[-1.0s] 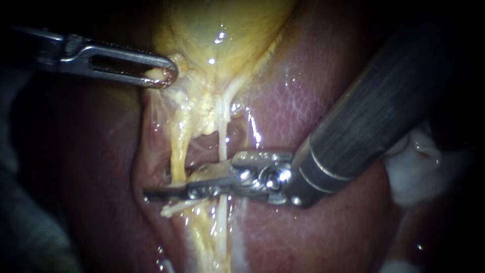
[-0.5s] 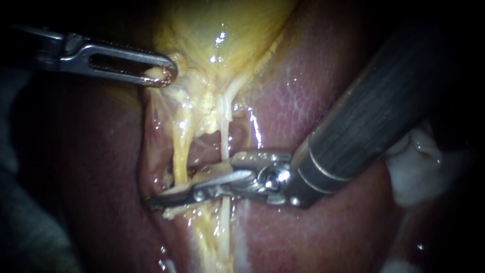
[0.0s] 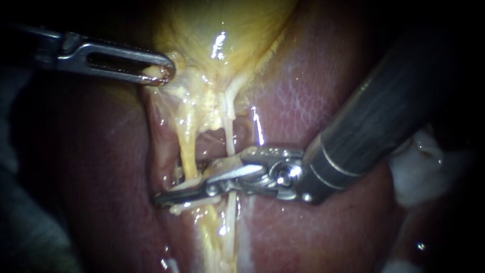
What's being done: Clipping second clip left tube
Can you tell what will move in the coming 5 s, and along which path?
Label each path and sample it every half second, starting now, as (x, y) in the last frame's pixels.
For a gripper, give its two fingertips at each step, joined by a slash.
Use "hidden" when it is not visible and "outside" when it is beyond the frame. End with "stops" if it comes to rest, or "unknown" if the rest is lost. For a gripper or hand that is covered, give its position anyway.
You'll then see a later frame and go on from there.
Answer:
open white surgical clip: (185, 180) (206, 168) (216, 167) (222, 169) (229, 170) (231, 172) (233, 173) (234, 170) (214, 174) (193, 191) (186, 202)
closed white surgical clip: (193, 205) (200, 206) (200, 204) (200, 206) (198, 206) (198, 206) (198, 206) (199, 206) (198, 206) (195, 210) (189, 220)
right gripper: (154, 199)/(174, 171) (174, 190)/(192, 162) (186, 187)/(199, 158) (193, 191)/(202, 161) (201, 193)/(206, 165) (206, 197)/(206, 167) (211, 199)/(208, 167) (212, 194)/(210, 165) (191, 197)/(192, 166) (171, 213)/(167, 183) (163, 227)/(159, 195)

